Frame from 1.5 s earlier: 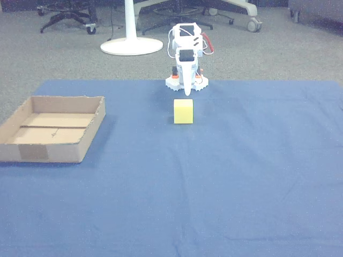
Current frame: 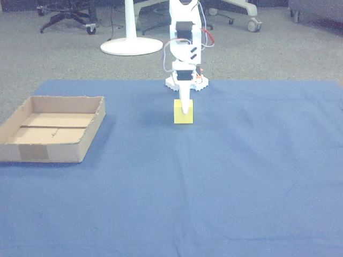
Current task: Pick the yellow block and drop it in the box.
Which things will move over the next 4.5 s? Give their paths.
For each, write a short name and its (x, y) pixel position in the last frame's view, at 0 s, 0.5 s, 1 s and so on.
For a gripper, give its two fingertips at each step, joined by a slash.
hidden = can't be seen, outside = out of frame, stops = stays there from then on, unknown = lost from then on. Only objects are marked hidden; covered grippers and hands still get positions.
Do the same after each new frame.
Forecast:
yellow block: (183, 111) (184, 109) (145, 73) (79, 76) (52, 126) stops
white robot gripper: (185, 113)/(185, 106) (183, 117)/(183, 109) (138, 77)/(146, 75) (69, 69)/(87, 73) (68, 102)/(82, 106) (144, 79)/(149, 79) (186, 95)/(186, 92) stops

